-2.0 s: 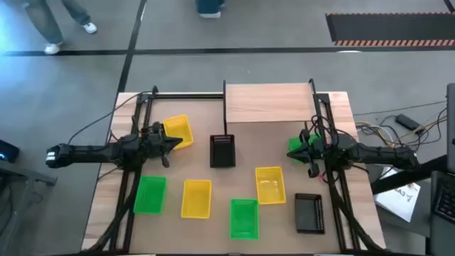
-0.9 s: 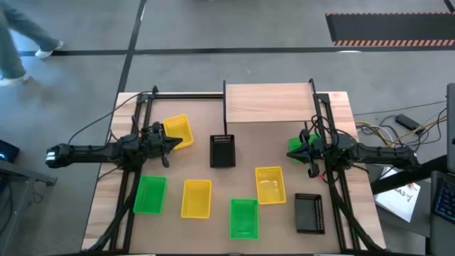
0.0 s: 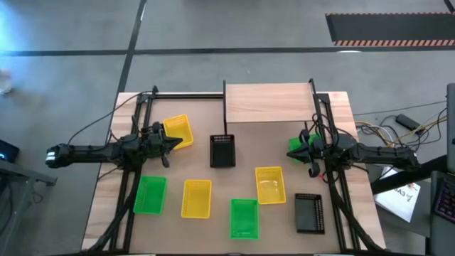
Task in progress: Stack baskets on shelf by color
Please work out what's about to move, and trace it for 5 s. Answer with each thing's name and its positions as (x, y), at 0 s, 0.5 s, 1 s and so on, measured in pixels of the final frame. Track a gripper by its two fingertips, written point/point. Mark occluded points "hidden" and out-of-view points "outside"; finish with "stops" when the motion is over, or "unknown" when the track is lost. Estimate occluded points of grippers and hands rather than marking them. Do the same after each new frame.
yellow basket: (178, 132) (178, 132) (178, 132) (178, 132) (178, 132) (178, 132) (180, 131) (207, 121) (240, 108) (265, 103) (274, 100)
robot's left gripper: (184, 141)/(184, 141) (184, 141)/(184, 141) (177, 129)/(177, 129) (187, 129)/(187, 129) (182, 141)/(184, 144) (181, 142)/(184, 147) (186, 144)/(186, 144) (193, 130)/(193, 130) (239, 115)/(239, 115) (275, 114)/(275, 114) (275, 114)/(275, 114)
robot's right gripper: (285, 156)/(285, 156) (284, 152)/(284, 152) (283, 145)/(283, 145) (283, 142)/(283, 142) (284, 135)/(284, 135) (278, 132)/(278, 132) (275, 127)/(275, 127) (284, 122)/(284, 122) (294, 119)/(294, 119) (303, 116)/(303, 116) (304, 116)/(304, 116)

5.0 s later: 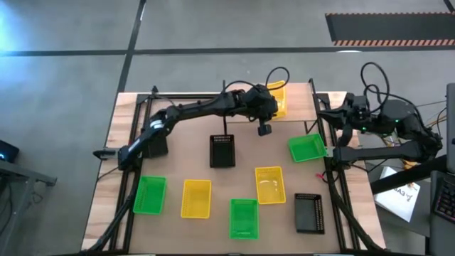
robot's left gripper: (275, 114)/(275, 114) (274, 112)/(274, 112) (275, 110)/(275, 110) (276, 107)/(277, 111) (278, 104)/(279, 110) (271, 101)/(272, 109) (236, 128)/(237, 132) (213, 161)/(215, 164) stops
robot's right gripper: (304, 116)/(304, 116) (304, 116)/(304, 116) (304, 116)/(304, 116) (304, 116)/(304, 116) (304, 116)/(304, 116) (301, 118)/(301, 118) (284, 134)/(284, 134) (276, 147)/(277, 147) (293, 149)/(294, 149) (297, 150)/(301, 149) (300, 152)/(305, 151)

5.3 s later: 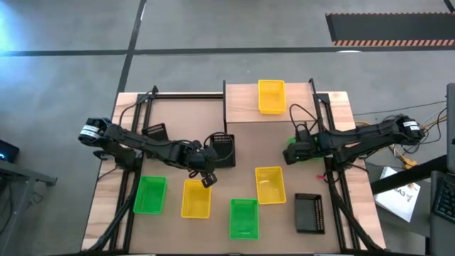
green basket: (307, 148) (309, 147) (310, 148) (300, 153) (299, 128) (301, 100) stops
robot's left gripper: (212, 164)/(213, 167) (212, 164)/(213, 167) (212, 164)/(213, 167) (213, 164)/(215, 167) (216, 162)/(217, 165) (221, 162)/(223, 165) (222, 162)/(223, 165) (226, 160)/(228, 163) (239, 136)/(241, 139) (248, 97)/(248, 97) (245, 94)/(245, 94)
robot's right gripper: (293, 154)/(300, 152) (291, 154)/(297, 152) (292, 156)/(292, 156) (295, 173)/(295, 173) (303, 136)/(303, 136) (307, 116)/(307, 116) (304, 112)/(304, 112) (304, 110)/(304, 109) (306, 106)/(306, 100) (309, 109)/(311, 104) (318, 107)/(318, 106)

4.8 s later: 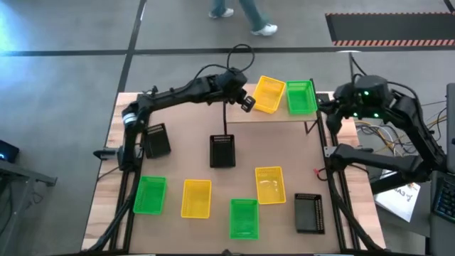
black basket: (223, 151) (223, 151) (223, 151) (223, 151) (223, 151) (223, 151) (223, 150) (223, 149) (223, 151) (227, 152) (249, 130)
robot's left gripper: (245, 92)/(245, 92) (253, 97)/(253, 97) (258, 106)/(258, 106) (239, 121)/(239, 121) (230, 170)/(230, 170) (224, 165)/(225, 171) (221, 166)/(222, 168) (223, 164)/(224, 166) (224, 164)/(226, 167) (228, 175)/(228, 175) (251, 149)/(251, 149)

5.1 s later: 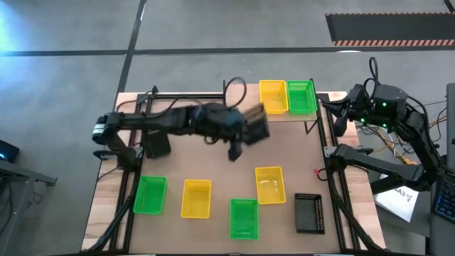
black basket: (253, 126) (249, 114) (245, 102) (244, 97) stops
robot's left gripper: (255, 136)/(255, 136) (249, 110)/(249, 110) (245, 113)/(245, 113) (245, 108)/(245, 110) (246, 104)/(247, 109) (243, 118)/(244, 124) (221, 149)/(222, 154) (214, 151)/(215, 156) stops
robot's right gripper: (313, 103)/(313, 102) (312, 104)/(313, 104) (312, 104)/(313, 104) (312, 104)/(312, 104) (309, 108)/(309, 108) (289, 130)/(289, 130) (281, 143)/(281, 143) (276, 183)/(276, 182) (271, 205)/(270, 197) (270, 204)/(270, 200) (272, 199)/(272, 199)

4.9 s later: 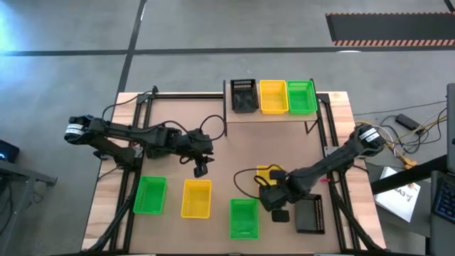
yellow basket: (272, 184) (272, 153) (274, 106) (274, 87) (273, 88) (273, 95) stops
robot's left gripper: (213, 155)/(214, 159) (214, 154)/(215, 159) (218, 153)/(219, 158) (218, 152)/(219, 157) (218, 152)/(219, 157) (218, 152)/(219, 157) (221, 152)/(222, 157) (221, 153)/(222, 158) (173, 155)/(175, 160) (166, 163)/(167, 167) (207, 193)/(206, 198)
robot's right gripper: (271, 200)/(271, 200) (274, 170)/(274, 170) (273, 115)/(273, 115) (273, 104)/(273, 104) (273, 104)/(273, 104) (273, 108)/(273, 102) (273, 112)/(275, 104) (276, 143)/(278, 139) (278, 154)/(279, 152) (287, 149)/(287, 147) (291, 149)/(291, 147)

